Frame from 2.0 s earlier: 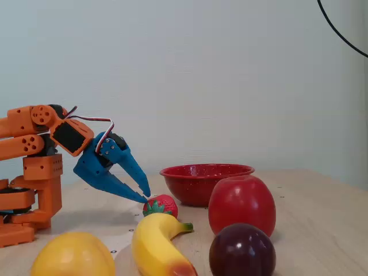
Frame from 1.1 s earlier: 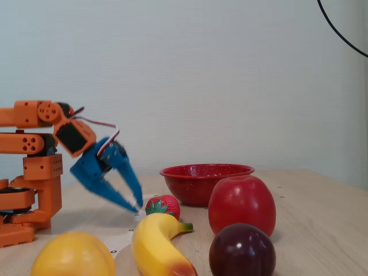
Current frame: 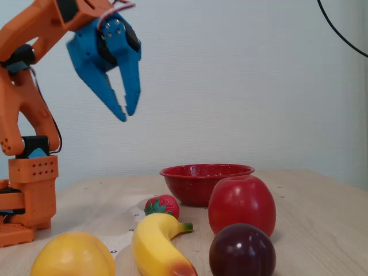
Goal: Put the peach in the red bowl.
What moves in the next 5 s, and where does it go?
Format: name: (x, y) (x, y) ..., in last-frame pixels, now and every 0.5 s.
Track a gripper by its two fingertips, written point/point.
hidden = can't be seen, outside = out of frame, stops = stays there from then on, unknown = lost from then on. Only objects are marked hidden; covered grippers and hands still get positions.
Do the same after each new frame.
blue robot gripper: (124, 121)/(131, 114) (56, 140)/(66, 135) (42, 179)/(92, 166) (29, 218)/(117, 197) (18, 251)/(138, 225) (18, 261)/(142, 242) (17, 272)/(145, 259) (17, 275)/(147, 266) (18, 275)/(137, 270) (19, 275)/(122, 275) (20, 275)/(118, 275)

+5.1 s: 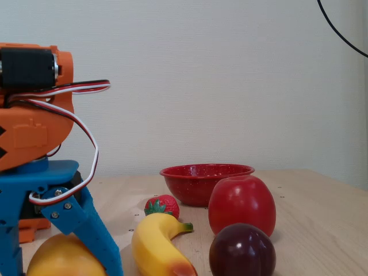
yellow-orange peach: (68, 273) (67, 271) (64, 268) (117, 188) (169, 108) (222, 28) (210, 78) (198, 127) (198, 162) (217, 174) (225, 179)
blue robot gripper: (20, 275)/(117, 275) (19, 275)/(117, 275) (15, 275)/(116, 275) (81, 202)/(160, 187) (146, 127)/(205, 98) (212, 53)/(249, 9) (198, 98)/(234, 66) (184, 142)/(219, 123) (181, 164)/(209, 154) (195, 152)/(207, 146) (189, 131)/(193, 126)

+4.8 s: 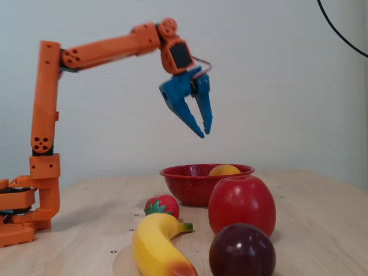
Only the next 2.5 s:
blue robot gripper: (203, 137)/(208, 133) (167, 128)/(171, 123) (138, 149)/(142, 142) (149, 177)/(151, 170) (159, 182)/(161, 175) (147, 201)/(150, 194)

